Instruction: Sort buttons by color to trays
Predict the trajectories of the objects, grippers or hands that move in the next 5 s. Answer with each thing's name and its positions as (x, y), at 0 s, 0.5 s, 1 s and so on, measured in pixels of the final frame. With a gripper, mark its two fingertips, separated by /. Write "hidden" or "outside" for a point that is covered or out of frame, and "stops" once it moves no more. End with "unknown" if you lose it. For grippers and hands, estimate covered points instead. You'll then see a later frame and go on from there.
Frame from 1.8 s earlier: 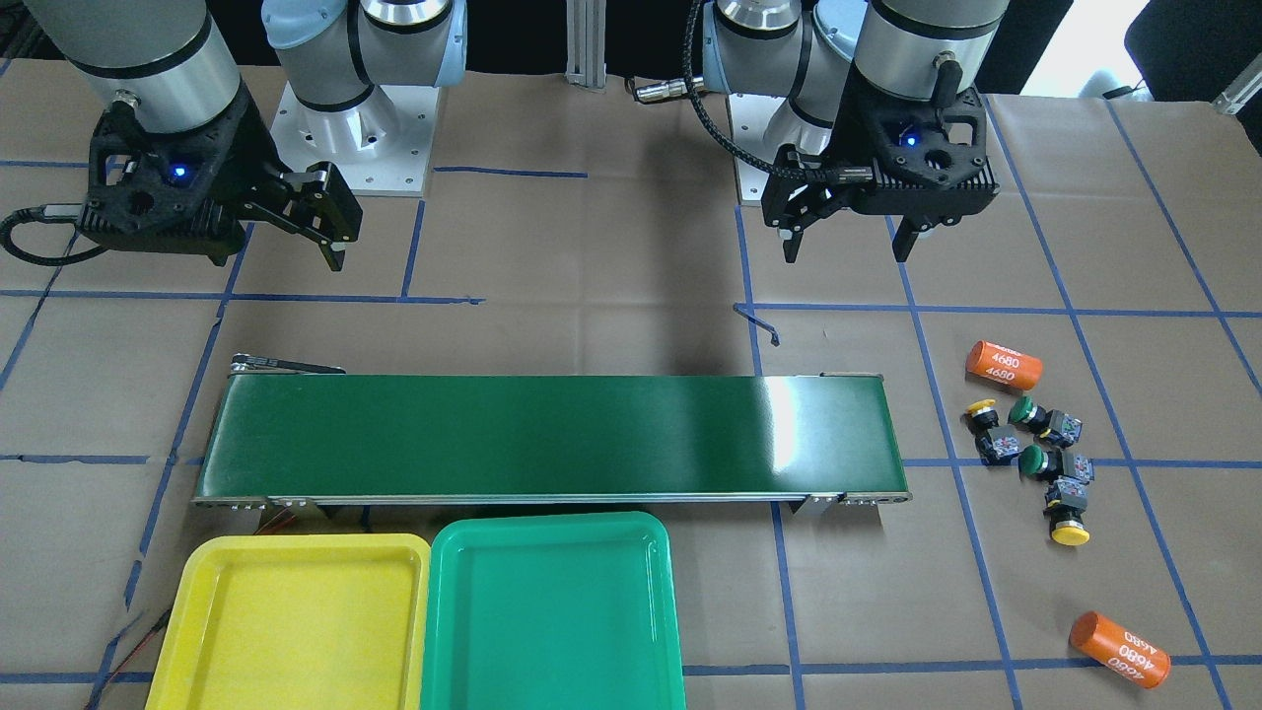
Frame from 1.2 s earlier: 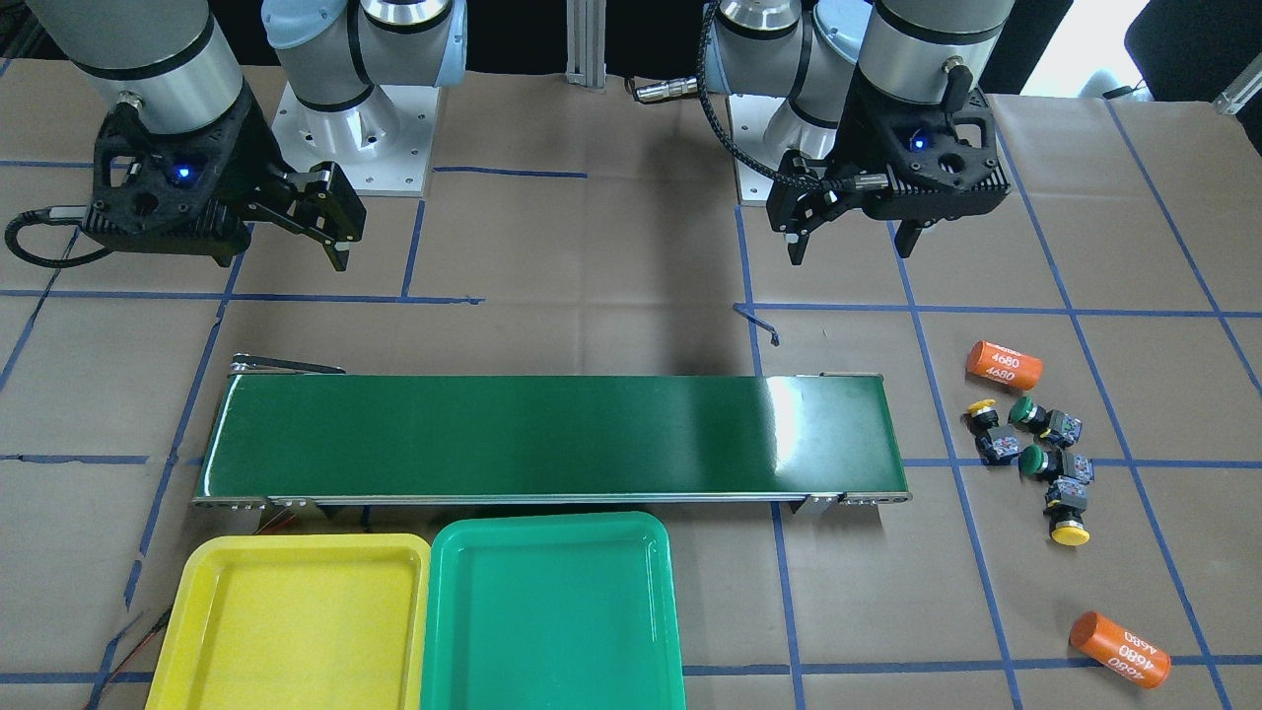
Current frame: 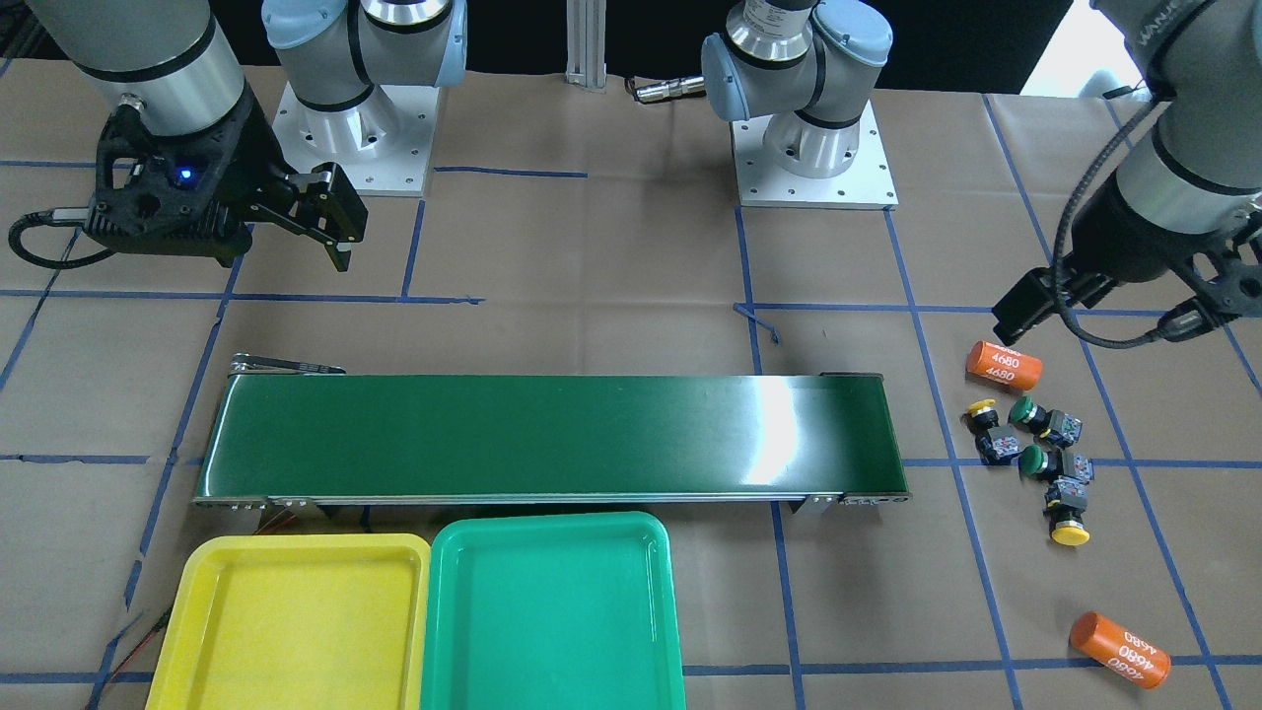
orange cylinder: (1004, 365) (1004, 365) (1004, 365) (1004, 365) (1004, 365) (1004, 365) (1004, 369) (1005, 382) (1005, 395) (957, 408) (882, 417)
robot's left gripper: (1078, 304)/(1004, 339) (1101, 343)/(1044, 385) (1075, 347)/(1034, 389) (1041, 337)/(1009, 378) (1026, 336)/(997, 374) (1025, 354)/(999, 390) (1011, 357)/(987, 388) (1011, 363)/(994, 385) (1016, 378)/(1001, 404) (972, 403)/(960, 435) (873, 407)/(865, 443)

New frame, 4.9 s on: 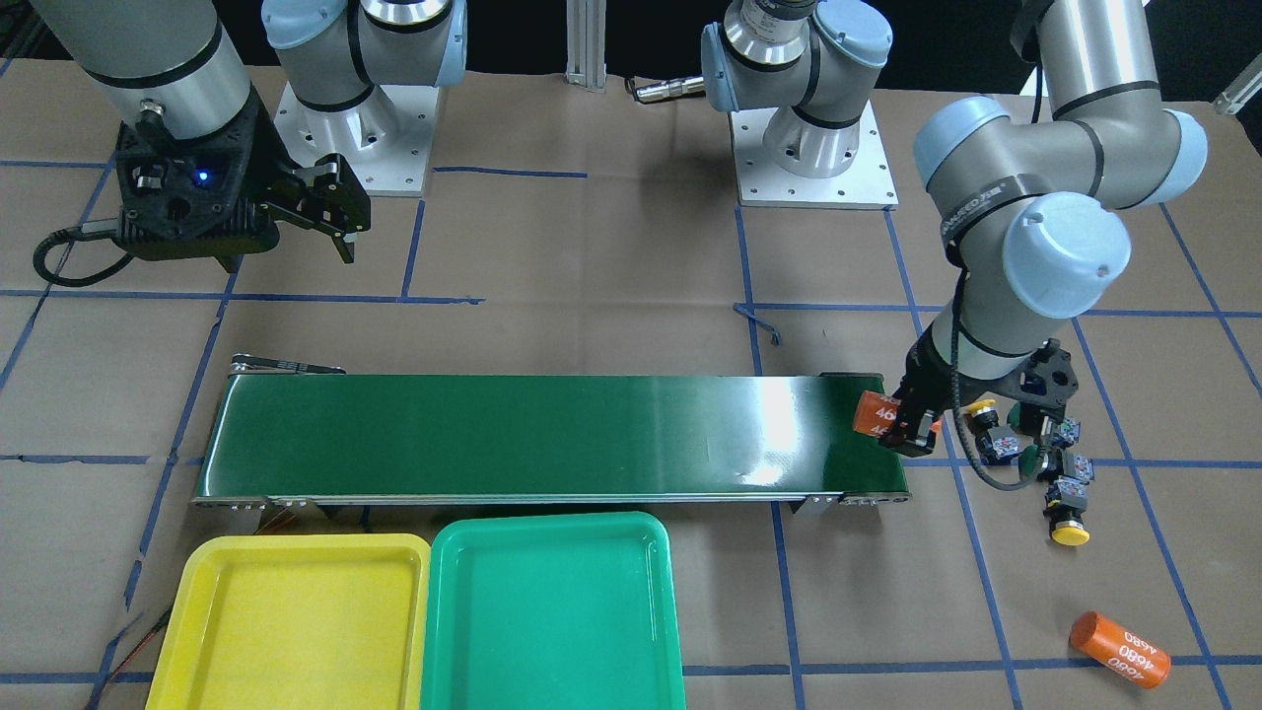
orange cylinder: (895, 418) (842, 412) (809, 408) (785, 404) (744, 413) (702, 423) (657, 425) (611, 423) (566, 422) (523, 422) (480, 422)
yellow push button: (990, 432) (990, 432) (990, 432) (990, 432) (990, 432) (990, 432) (990, 432) (990, 432) (987, 430) (976, 424) (965, 419)
robot's left gripper: (896, 408)/(888, 443) (836, 400)/(829, 436) (811, 398)/(811, 434) (825, 385)/(814, 449) (901, 394)/(863, 447) (999, 397)/(937, 427) (1032, 417)/(962, 425) (1024, 433)/(957, 434) (1003, 432)/(948, 435) (994, 436)/(966, 437) (989, 426)/(959, 423)
robot's right gripper: (347, 257)/(241, 264) (364, 242)/(262, 266) (381, 226)/(309, 289) (364, 220)/(338, 300) (359, 232)/(350, 313) (364, 235)/(355, 316) (383, 233)/(376, 313) (382, 249)/(374, 327) stops

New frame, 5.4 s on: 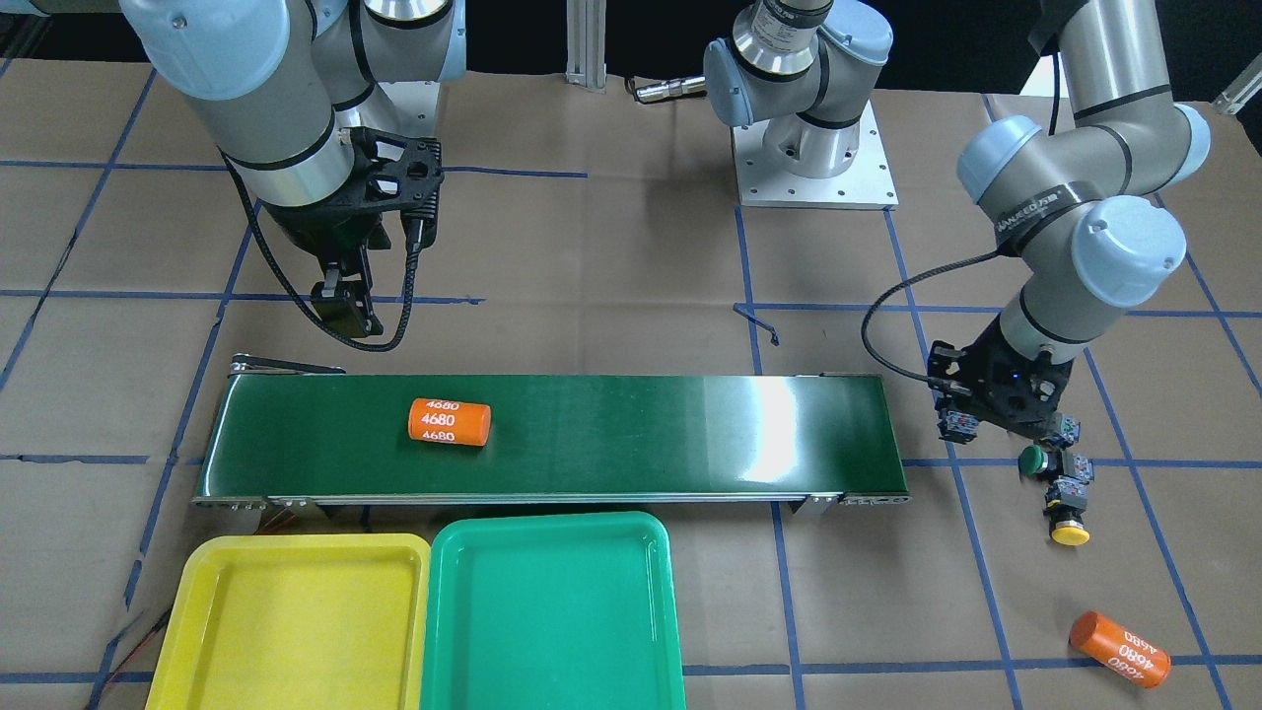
orange cylinder: (448, 422) (403, 421) (359, 421) (315, 420) (270, 420) (227, 419) (185, 416) (144, 412) stops
yellow push button: (956, 414) (899, 422) (842, 430) (784, 438) (745, 437) (705, 436) (663, 435) (622, 434) (580, 434) (538, 434) (496, 436)
robot's left gripper: (967, 419)/(936, 407) (889, 424)/(865, 401) (827, 445)/(815, 417) (788, 453)/(781, 421) (826, 471)/(805, 408) (945, 482)/(908, 418) (1010, 479)/(977, 415) (1033, 450)/(1015, 389) (1050, 432)/(1043, 373) (1043, 438)/(1042, 381) (1029, 445)/(1029, 393)
robot's right gripper: (382, 251)/(374, 330) (383, 253)/(374, 331) (383, 254)/(374, 332) (385, 253)/(377, 331) (387, 252)/(379, 330) (392, 257)/(384, 335) (417, 274)/(407, 351) (473, 306)/(468, 380) (513, 343)/(511, 414) (520, 380)/(519, 450) (496, 417)/(493, 483)

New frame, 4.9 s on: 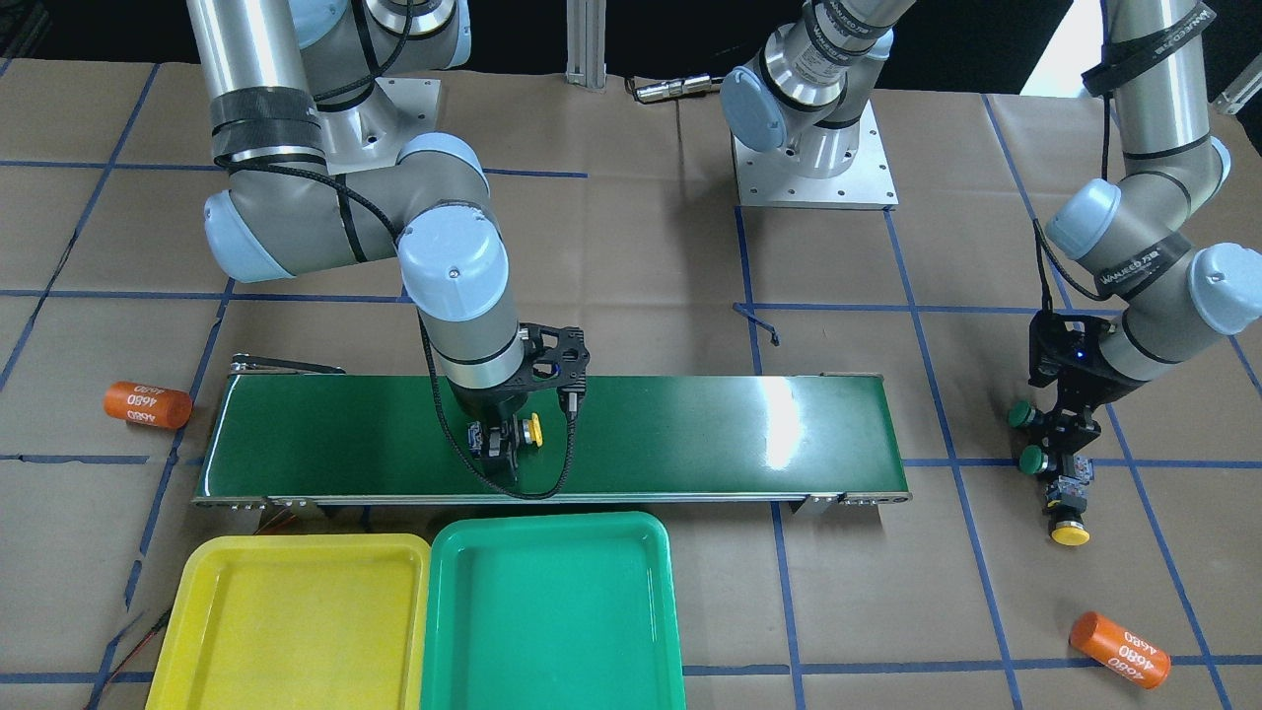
yellow push button: (507, 434) (465, 443) (415, 465) (349, 514) (284, 562) (287, 592) (292, 622) (296, 643) stops
green push button: (1045, 422) (1044, 426) (1013, 428) (917, 428) (822, 428) (781, 428) (743, 428) (704, 428) (663, 428) (621, 428) (579, 427)
robot's left gripper: (1032, 443)/(1032, 388) (1029, 447)/(1027, 409) (1012, 441)/(1008, 419) (905, 442)/(900, 417) (840, 438)/(834, 405) (946, 470)/(921, 400) (1040, 469)/(1018, 400) (1078, 474)/(1061, 408) (1057, 489)/(1043, 425) (1037, 496)/(1024, 434) (1033, 492)/(1025, 454)
robot's right gripper: (509, 409)/(507, 477) (450, 431)/(442, 495) (414, 451)/(410, 485) (338, 465)/(331, 501) (273, 552)/(258, 593) (274, 618)/(257, 667) (273, 560)/(239, 649) (360, 412)/(340, 494) (434, 359)/(425, 434) (472, 350)/(459, 424) (503, 353)/(493, 425)

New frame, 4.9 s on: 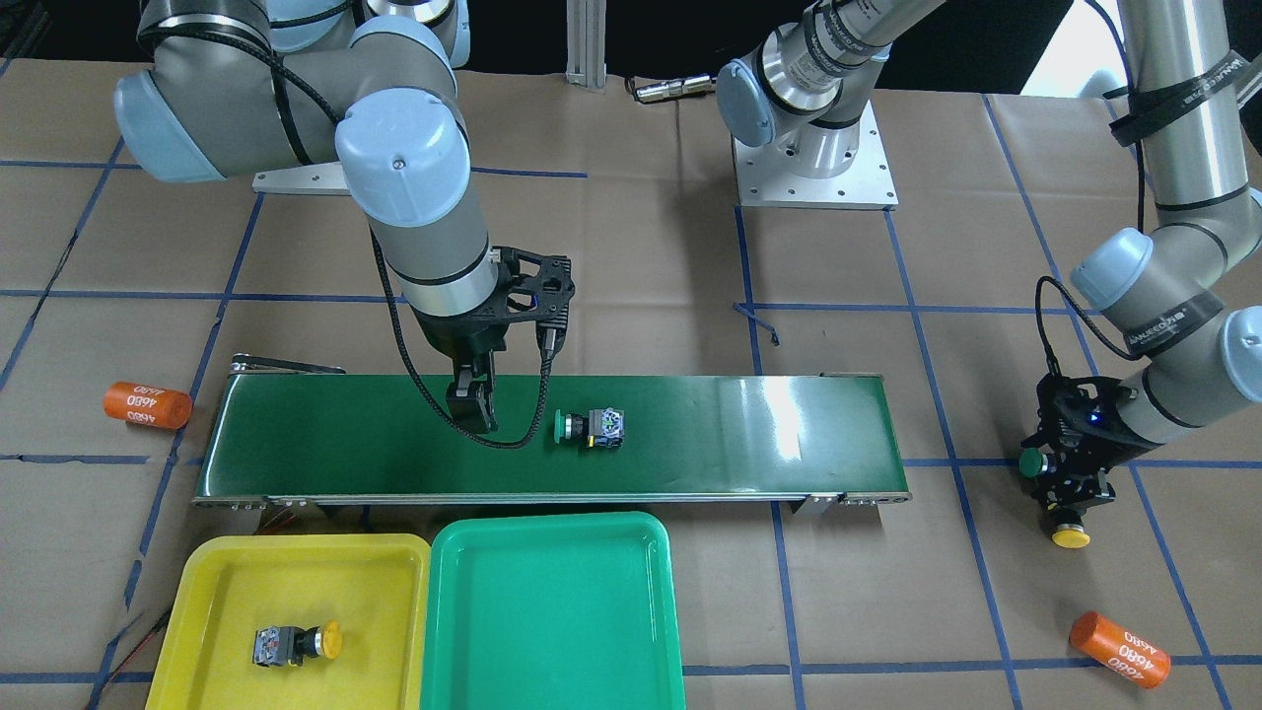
green push button: (590, 428) (547, 426) (504, 426) (462, 426) (419, 428) (453, 484) (489, 542) (518, 583) (530, 582) stops
green push button: (1055, 465) (1049, 469) (956, 447) (869, 429) (799, 418) (757, 418) (716, 418) (675, 418) (634, 418) (592, 418) (550, 418)
robot's left gripper: (1033, 495)/(1024, 448) (1028, 481)/(1021, 456) (964, 453)/(956, 428) (841, 439)/(835, 414) (824, 444)/(814, 401) (954, 462)/(915, 395) (1072, 465)/(1010, 410) (1106, 504)/(1038, 459) (1098, 530)/(1034, 490) (1079, 524)/(1047, 504) (1094, 512)/(1064, 488)
robot's right gripper: (497, 351)/(487, 424) (516, 365)/(505, 435) (515, 383)/(509, 450) (474, 396)/(468, 455) (426, 420)/(422, 452) (394, 455)/(387, 489) (460, 543)/(458, 580) (518, 550)/(518, 604) (467, 458)/(461, 540) (428, 344)/(419, 421) (471, 365)/(459, 439)

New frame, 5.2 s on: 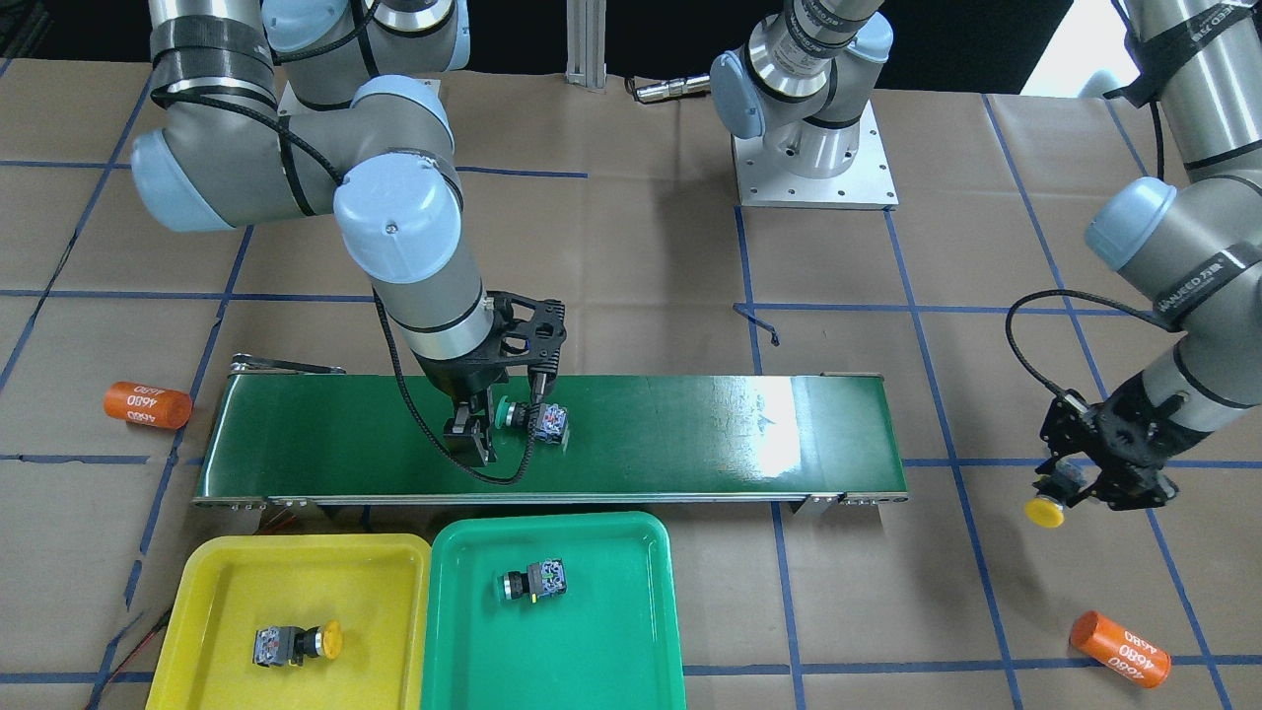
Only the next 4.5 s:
green push button: (532, 418) (486, 421) (440, 424) (393, 437) (345, 449) (427, 555) (496, 635) (519, 641) stops
yellow push button: (1061, 491) (951, 450) (842, 409) (803, 411) (766, 414) (725, 414) (684, 414) (643, 414) (601, 414) (559, 414)
orange cylinder: (1120, 649) (1120, 649) (1120, 649) (1120, 649) (1120, 649) (1120, 649) (1120, 649) (1120, 649) (1099, 612) (1076, 573)
robot's left gripper: (1061, 501)/(1034, 473) (924, 474)/(913, 442) (852, 426)/(851, 396) (849, 434)/(847, 382) (943, 491)/(925, 422) (1046, 593)/(1035, 521) (1128, 660)/(1120, 585) (1120, 687)/(1116, 613) (1105, 680)/(1108, 627) (1070, 604)/(1068, 563)
robot's right gripper: (499, 385)/(486, 457) (509, 402)/(497, 471) (460, 413)/(448, 472) (419, 426)/(413, 456) (366, 442)/(357, 474) (430, 544)/(426, 581) (507, 611)/(508, 655) (472, 547)/(470, 633) (419, 395)/(412, 477) (437, 333)/(425, 409)

